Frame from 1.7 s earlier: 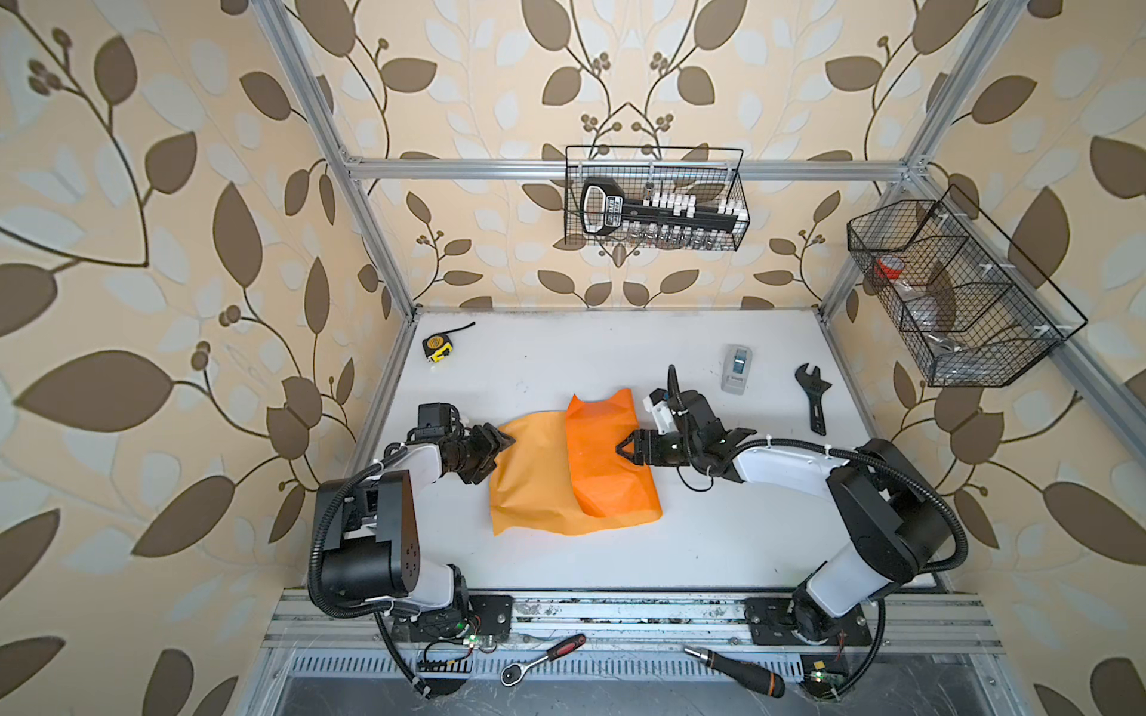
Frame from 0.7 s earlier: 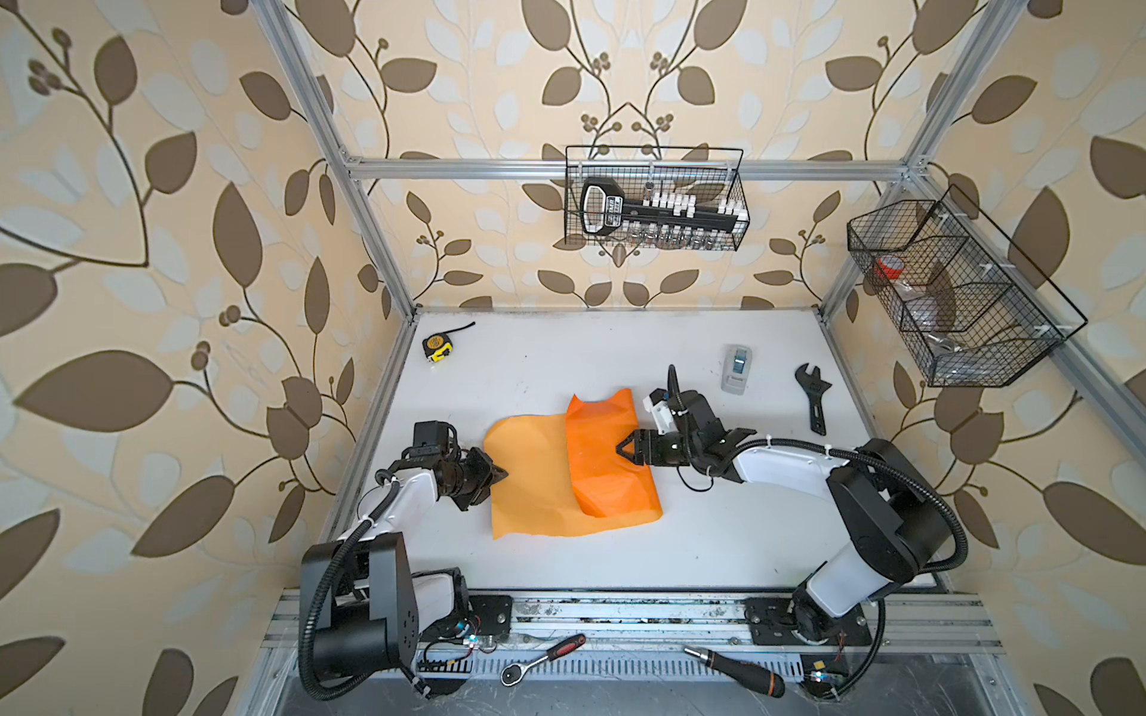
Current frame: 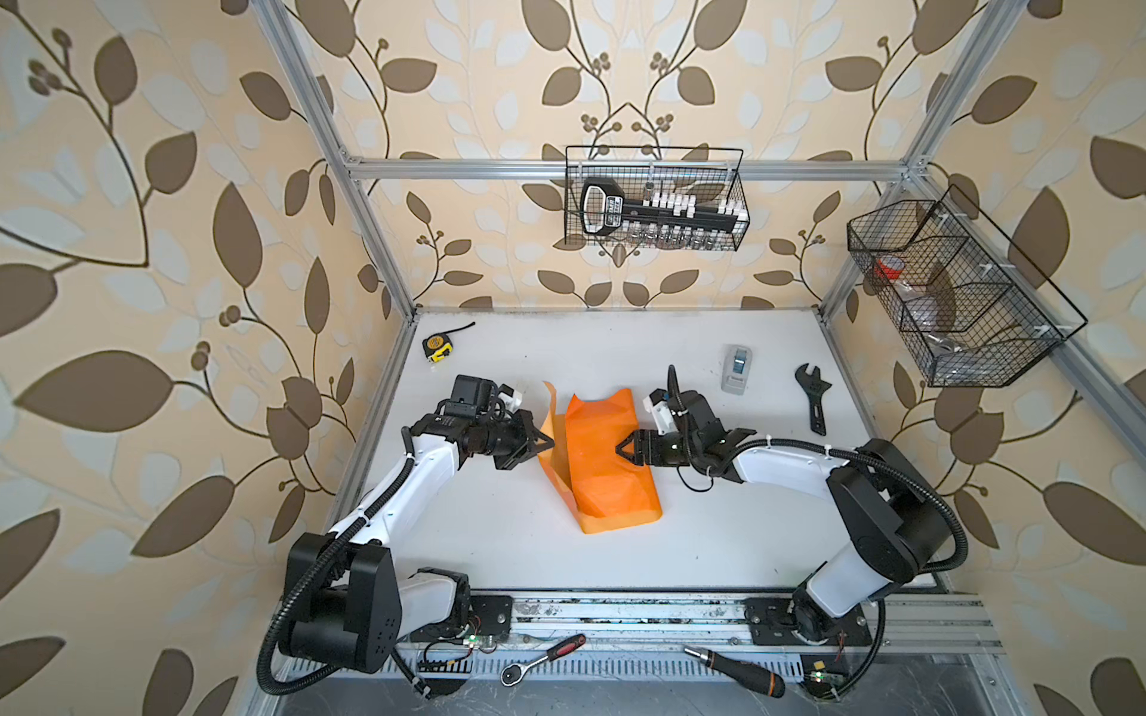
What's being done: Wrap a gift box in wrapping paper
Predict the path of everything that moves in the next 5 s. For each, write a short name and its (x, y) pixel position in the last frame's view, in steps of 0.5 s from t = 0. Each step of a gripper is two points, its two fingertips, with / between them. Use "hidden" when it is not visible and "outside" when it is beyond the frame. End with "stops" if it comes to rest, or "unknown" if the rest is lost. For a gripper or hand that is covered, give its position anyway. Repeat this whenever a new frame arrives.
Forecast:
orange wrapping paper: (602, 460) (606, 461) (610, 462) (615, 462) (619, 463) (620, 464) (620, 464) (620, 464) (621, 464) (626, 465) (636, 469)
robot's left gripper: (552, 444)/(553, 443) (581, 442)/(582, 442) (617, 445)/(619, 444) (620, 445)/(621, 444) (626, 450)/(627, 449) (626, 450)/(628, 449) (629, 449)/(630, 448) (633, 448)/(634, 448) (636, 448)/(637, 448) (638, 452)/(639, 451) (648, 458)/(649, 458)
robot's right gripper: (617, 450)/(641, 451) (617, 450)/(641, 452) (615, 453)/(638, 454) (618, 453)/(642, 454) (633, 437)/(656, 441) (644, 439)/(658, 443) (630, 450)/(645, 454) (628, 452)/(641, 456) (629, 451)/(643, 456) (634, 451)/(652, 459) (651, 454)/(673, 462)

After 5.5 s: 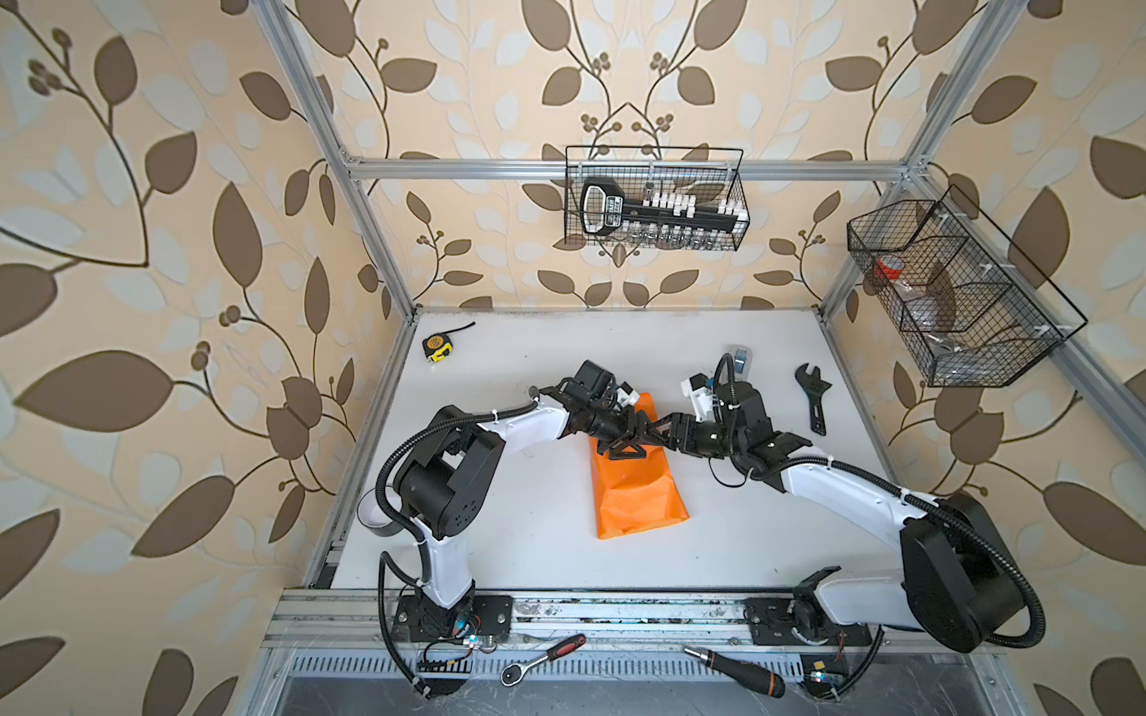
orange wrapping paper: (636, 469) (636, 469) (635, 468) (623, 467) (608, 466) stops
robot's left gripper: (647, 456)/(665, 444) (647, 455)/(660, 448) (647, 455)/(659, 448) (628, 444)/(652, 434) (548, 473)/(581, 462) (553, 470)/(586, 461) (560, 465)/(586, 458) (565, 465)/(587, 459) (568, 465)/(590, 459) (572, 466)/(594, 458) (574, 468)/(601, 457)
robot's right gripper: (647, 430)/(662, 435) (658, 436)/(672, 441) (657, 445)/(668, 450) (648, 451)/(650, 452) (636, 453)/(636, 453) (640, 448)/(640, 448) (639, 448)/(642, 450) (656, 452)/(663, 456) (636, 464)/(642, 468) (639, 455)/(645, 458) (638, 454)/(645, 458)

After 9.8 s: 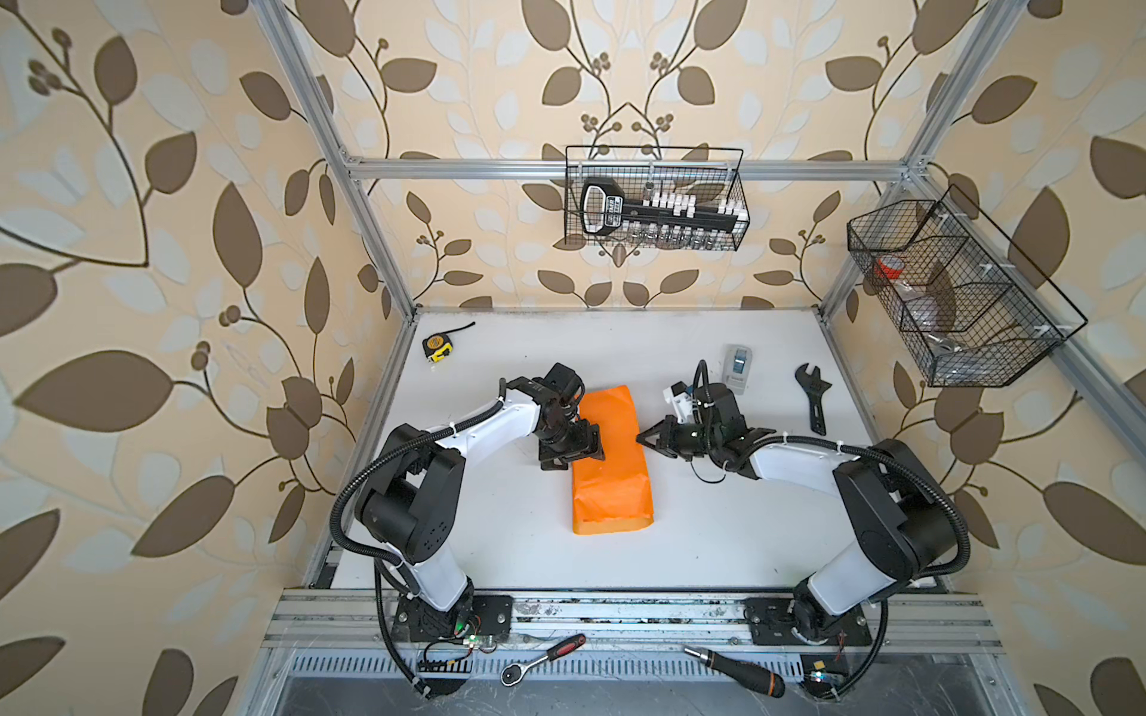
robot's left gripper: (570, 468)/(604, 459) (569, 468)/(605, 458) (570, 468)/(605, 458) (571, 467)/(604, 459) (573, 466)/(603, 458) (574, 466)/(604, 458) (574, 466)/(604, 459) (583, 439)/(610, 431) (606, 448)/(622, 442) stops
robot's right gripper: (638, 438)/(638, 438) (640, 437)/(640, 437) (641, 436)/(641, 436) (642, 439)/(643, 439) (652, 434)/(658, 438) (638, 429)/(640, 429) (632, 440)/(634, 440) (632, 438)/(633, 439) (632, 438)/(633, 438) (639, 434)/(640, 435) (722, 357)/(732, 363)

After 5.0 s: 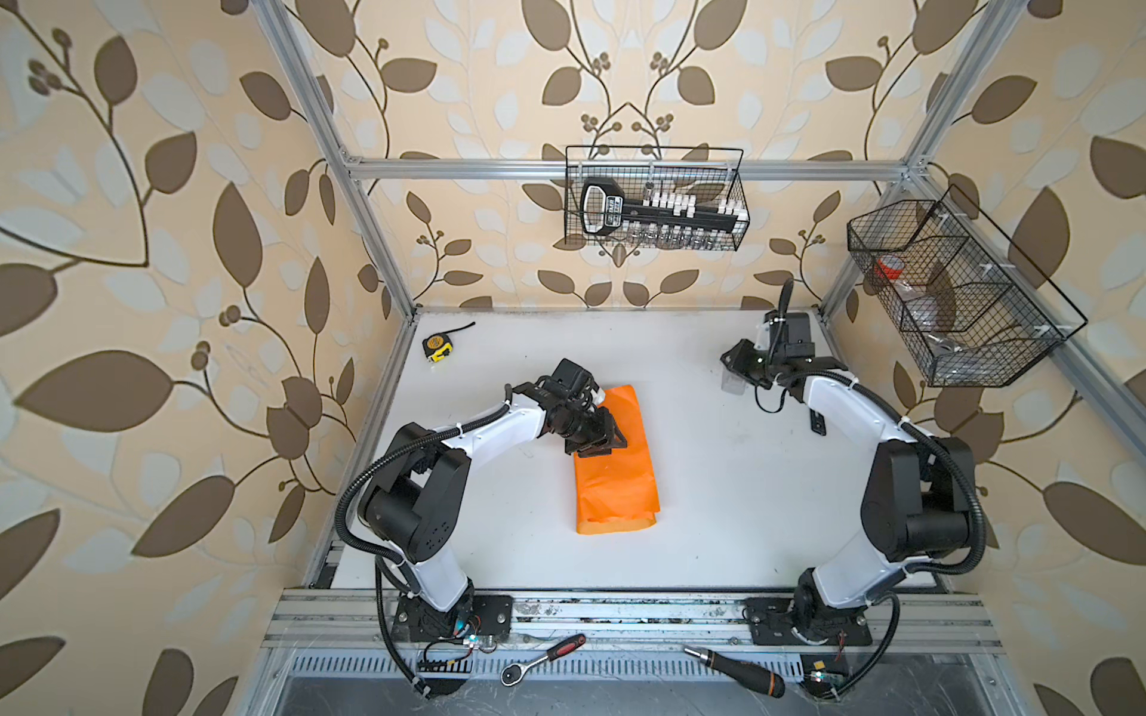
robot's right gripper: (722, 357)/(732, 363) (744, 359)/(755, 366) (737, 367)/(745, 373) (734, 364)/(741, 371) (735, 366)/(743, 373) (732, 365)/(739, 371) (735, 368)/(738, 371) (734, 369)/(735, 370) (734, 373)/(734, 373) (733, 383)/(733, 384) (735, 388)/(735, 389)

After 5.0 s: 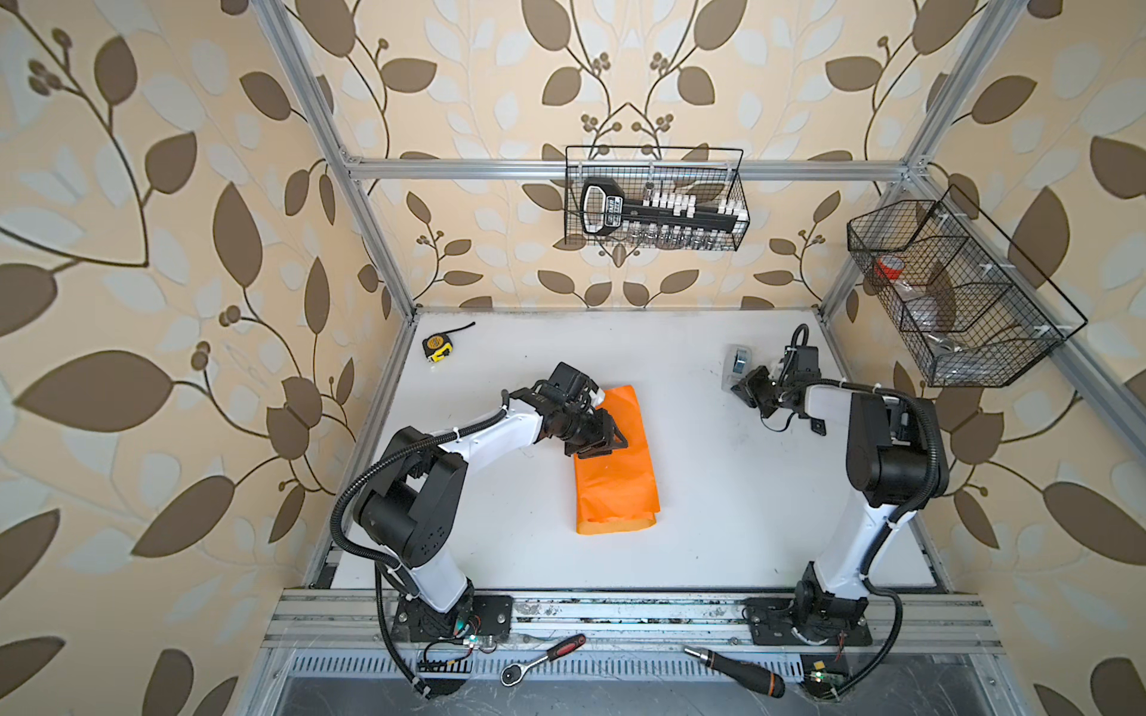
robot's right gripper: (735, 388)/(735, 389) (738, 396)/(738, 397) (750, 405)/(750, 406) (713, 407)/(714, 411) (671, 431)/(673, 444) (655, 424)/(655, 438) (644, 420)/(645, 434) (637, 424)/(640, 438) (635, 427)/(640, 440) (634, 430)/(640, 443) (664, 433)/(667, 441)

